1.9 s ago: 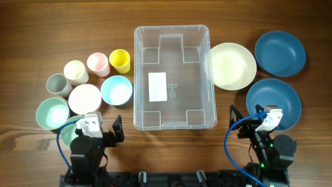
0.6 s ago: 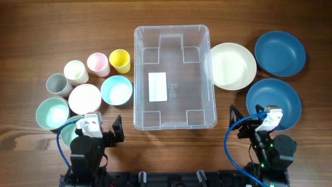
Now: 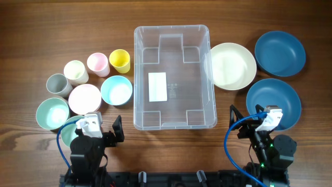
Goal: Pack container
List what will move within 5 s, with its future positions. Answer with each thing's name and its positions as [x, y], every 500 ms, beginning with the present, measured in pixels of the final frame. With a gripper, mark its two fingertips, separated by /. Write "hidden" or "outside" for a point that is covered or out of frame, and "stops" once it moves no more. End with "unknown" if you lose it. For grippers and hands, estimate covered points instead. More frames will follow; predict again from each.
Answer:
large dark blue bowl: [273, 104] [273, 104] [273, 104] [273, 104] [279, 103] [281, 82] [202, 34] [190, 46] [178, 59] [168, 69] [168, 69]
robot's left gripper: [94, 119]/[119, 117] [94, 119]/[119, 117] [95, 105]/[121, 107] [99, 116]/[124, 117] stops
robot's right gripper: [233, 106]/[256, 106] [233, 105]/[251, 108] [249, 75]/[271, 83] [305, 101]/[316, 128] [284, 128]/[287, 137] [317, 109]/[317, 109] [214, 38]/[214, 38] [185, 56]/[185, 56] [180, 51]/[188, 52] [313, 38]/[325, 52] [288, 71]/[298, 83]

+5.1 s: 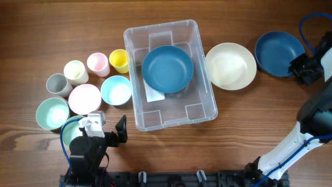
large dark blue bowl: [280, 54] [310, 39] [187, 33] [180, 45] [173, 56] [167, 67] stops
large cream bowl: [231, 66] [225, 69] [225, 69] [225, 69] [225, 69] [225, 69] [225, 69] [225, 69] [242, 51] [259, 34] [223, 46]
robot's right gripper: [290, 73]/[295, 79] [331, 60]/[331, 60] [219, 34]/[220, 34] [206, 40]/[206, 40] [204, 47]/[204, 47] [189, 47]/[203, 48] [259, 64]/[276, 77] [243, 81]/[258, 92] [246, 90]/[247, 91] [279, 56]/[279, 56] [199, 49]/[199, 49]

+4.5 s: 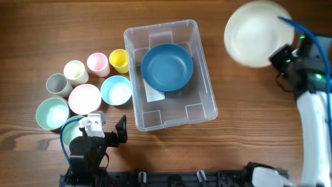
clear plastic bin: [170, 76] [170, 76] [170, 76] [170, 76] [170, 76] [170, 76] [170, 76] [170, 76] [170, 76] [180, 71] [187, 66]
large dark blue bowl: [168, 69] [168, 69] [168, 69] [168, 69] [168, 69] [168, 69] [168, 69] [168, 69] [168, 69] [182, 64] [185, 60]
large dark blue bowl: [167, 68] [167, 68] [167, 68] [167, 68] [167, 68] [167, 68] [167, 68] [167, 68] [168, 68] [182, 63] [185, 58]
large cream bowl: [259, 34] [223, 46] [188, 59] [167, 66] [167, 66] [167, 66] [167, 66] [167, 66] [167, 66] [182, 61] [185, 57]
robot's right gripper: [279, 56]/[279, 56] [199, 49]/[199, 49] [183, 57]/[187, 57] [186, 59]/[191, 59] [310, 25]/[324, 40] [241, 42]/[253, 46] [208, 50]/[221, 49] [205, 55]/[219, 53] [205, 62]/[209, 62] [218, 67]/[220, 68] [222, 58]/[224, 58]

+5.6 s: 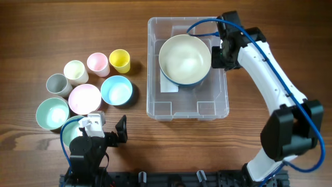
small mint green bowl: [78, 132] [78, 132] [78, 132] [78, 132] [78, 132] [78, 132] [78, 132] [81, 126] [77, 119] [134, 72] [164, 84]
robot's left gripper: [99, 116]/[124, 117] [99, 116]/[124, 117] [99, 114]/[124, 115] [74, 98]/[103, 91] [53, 115]/[77, 92] [58, 147]/[71, 119] [76, 154]/[80, 132] [80, 143]/[80, 143] [73, 136]/[73, 136] [118, 75]/[118, 75] [173, 89]/[173, 89]
robot's right gripper: [216, 62]/[228, 62] [313, 26]/[331, 47] [323, 34]/outside stops

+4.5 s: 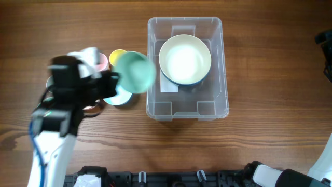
small mint green bowl: [134, 72] [164, 84] [193, 96] [200, 98] stops
small mint green bowl: [52, 113] [52, 113] [52, 113] [52, 113] [52, 113] [52, 113] [53, 114] [78, 103] [135, 70] [199, 96] [200, 97]
robot's left gripper: [118, 75]/[118, 75] [173, 89]/[173, 89] [186, 91]/[188, 92] [166, 76]/[179, 79] [37, 109]/[49, 89] [43, 140]/[44, 123] [49, 131]/[50, 124] [37, 125]/[37, 125] [123, 76]/[123, 75] [184, 92]/[185, 92] [160, 65]/[166, 65]

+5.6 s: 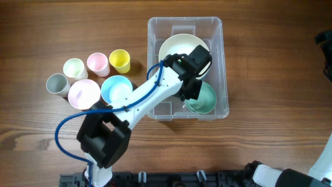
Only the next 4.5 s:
small pink bowl: [84, 95] [84, 95] [84, 95] [86, 97] [107, 87] [142, 80] [199, 96] stops
small light blue bowl: [117, 90] [117, 90] [117, 90] [118, 90] [120, 90] [122, 90] [122, 90] [122, 90] [122, 90] [124, 96]
robot's left gripper: [188, 94]/[188, 94] [160, 87]/[166, 88] [54, 97]/[64, 83] [78, 117]/[83, 109] [85, 120]/[85, 120] [136, 82]/[136, 82] [183, 93]/[186, 93] [139, 83]/[152, 82] [106, 98]/[118, 92] [116, 106]/[116, 106]

